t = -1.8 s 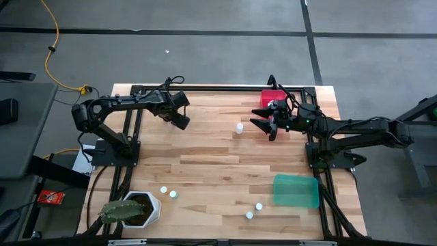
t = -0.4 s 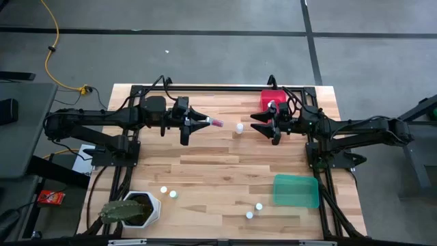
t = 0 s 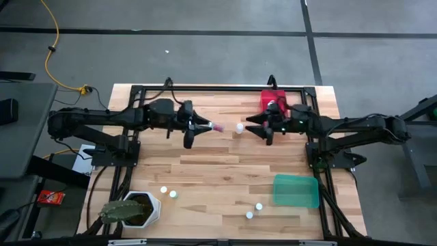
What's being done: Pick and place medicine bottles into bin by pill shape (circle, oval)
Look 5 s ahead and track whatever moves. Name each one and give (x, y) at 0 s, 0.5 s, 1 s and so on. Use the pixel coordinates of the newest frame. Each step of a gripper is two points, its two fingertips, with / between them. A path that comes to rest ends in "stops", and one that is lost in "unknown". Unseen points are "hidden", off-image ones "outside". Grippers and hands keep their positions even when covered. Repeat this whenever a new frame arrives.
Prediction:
purple medicine bottle: (216, 127) (222, 136) (223, 136) (223, 136) (223, 136) (223, 136) (226, 134) (239, 121) (247, 119) (251, 116) (256, 99)
robot's left gripper: (211, 123)/(212, 128) (219, 133)/(220, 137) (220, 133)/(220, 138) (220, 133)/(221, 138) (220, 133)/(221, 138) (220, 133)/(221, 138) (220, 133)/(220, 142) (200, 105)/(202, 115) (188, 107)/(188, 116) stops
robot's right gripper: (244, 128)/(245, 120) (230, 143)/(230, 132) (222, 144)/(224, 134) (222, 142)/(224, 132) (222, 140)/(223, 136) (222, 140)/(223, 136) (223, 139)/(224, 135) (242, 123)/(243, 119) (245, 125)/(245, 121) (248, 123)/(248, 119) (253, 102)/(255, 99)

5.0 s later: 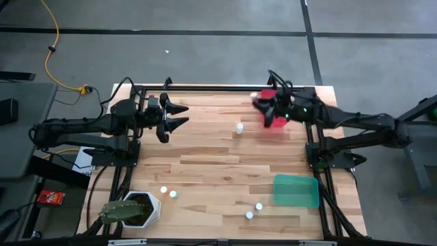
purple medicine bottle: (256, 99) hidden hidden hidden hidden (273, 115) (273, 115) hidden hidden hidden hidden
robot's right gripper: (253, 102)/(255, 99) (276, 108)/(279, 107) (272, 115)/(276, 115) (271, 118)/(276, 117) (258, 106)/(265, 103) (254, 125)/(254, 113) (254, 124)/(254, 113) (252, 120)/(253, 110) (236, 128)/(243, 120) (233, 124)/(242, 118) (234, 131)/(243, 126)

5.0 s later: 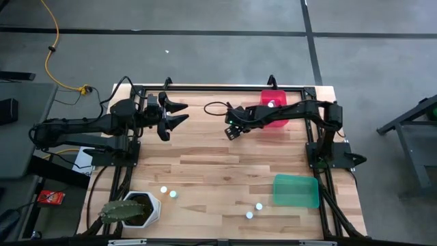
white medicine bottle: hidden hidden hidden (250, 128) (249, 129) (249, 130) (266, 162) (280, 189) hidden hidden (282, 187)
robot's left gripper: (188, 106)/(189, 115) (188, 107)/(189, 116) (189, 108)/(190, 117) (189, 109)/(190, 118) (190, 114)/(189, 123) stops
robot's right gripper: (234, 131)/(243, 126) (237, 129)/(242, 127) (253, 134)/(257, 131) (251, 129)/(252, 126) (251, 131)/(251, 126) (251, 132)/(251, 127) (258, 160)/(258, 156) (284, 189)/(285, 185) (281, 187)/(285, 182) (280, 188)/(285, 183) (281, 190)/(289, 180)

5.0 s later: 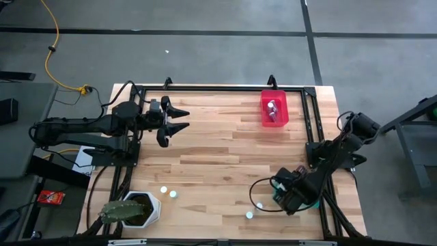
robot's left gripper: (190, 114)/(189, 124) (190, 114)/(189, 124) (190, 120)/(188, 129) (190, 116)/(189, 125) (191, 120)/(189, 130) (191, 122)/(190, 132) (186, 170)/(182, 180) (177, 189)/(177, 199) (171, 190)/(173, 199) (172, 190)/(173, 199) (175, 189)/(174, 199)
robot's right gripper: (281, 190)/(288, 181) (269, 177)/(274, 168) (240, 156)/(243, 145) (240, 162)/(239, 152) (237, 156)/(236, 145) (236, 153)/(235, 141) stops

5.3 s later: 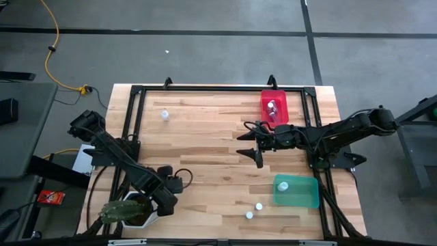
green medicine bottle: hidden hidden hidden hidden (183, 179) (201, 149) (205, 143) (205, 142) (221, 154) (240, 168) (255, 180)
robot's left gripper: (174, 189)/(174, 199) (175, 188)/(175, 198) (174, 190)/(175, 200) (174, 190)/(174, 196) (186, 175)/(187, 181) (200, 139)/(201, 144) (201, 139)/(201, 144) (201, 139)/(201, 144) (202, 141)/(203, 147) (225, 159)/(225, 165) (267, 185)/(266, 190)
robot's right gripper: (236, 151)/(237, 139) (236, 151)/(237, 139) (236, 150)/(237, 139) (236, 150)/(237, 139) (235, 149)/(235, 137) (237, 145)/(236, 134) (238, 145)/(236, 134) (238, 145)/(236, 134) (239, 142)/(238, 130) (248, 134)/(244, 121) (253, 130)/(248, 118)

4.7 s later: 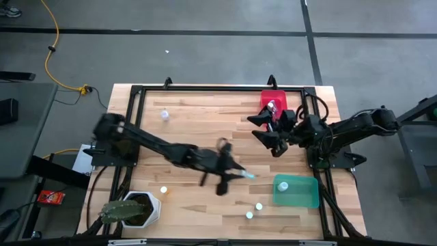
green medicine bottle: (247, 174) (260, 183) (272, 192) (273, 188) (274, 185) (257, 172) (229, 153) (219, 147) stops
robot's left gripper: (245, 171)/(244, 177) (271, 189)/(270, 194) (270, 189)/(269, 195) (270, 183)/(269, 188) (273, 181)/(273, 187) (261, 171)/(260, 176) (227, 149)/(226, 155) (216, 142)/(216, 148) (220, 144)/(220, 149) stops
robot's right gripper: (252, 131)/(248, 118) (253, 130)/(248, 118) (256, 129)/(250, 118) (271, 122)/(265, 109) (269, 121)/(263, 108) (268, 121)/(263, 108) (257, 129)/(253, 117) (232, 152)/(233, 140) (224, 156)/(225, 144) (222, 152)/(223, 143) (222, 150)/(223, 145)

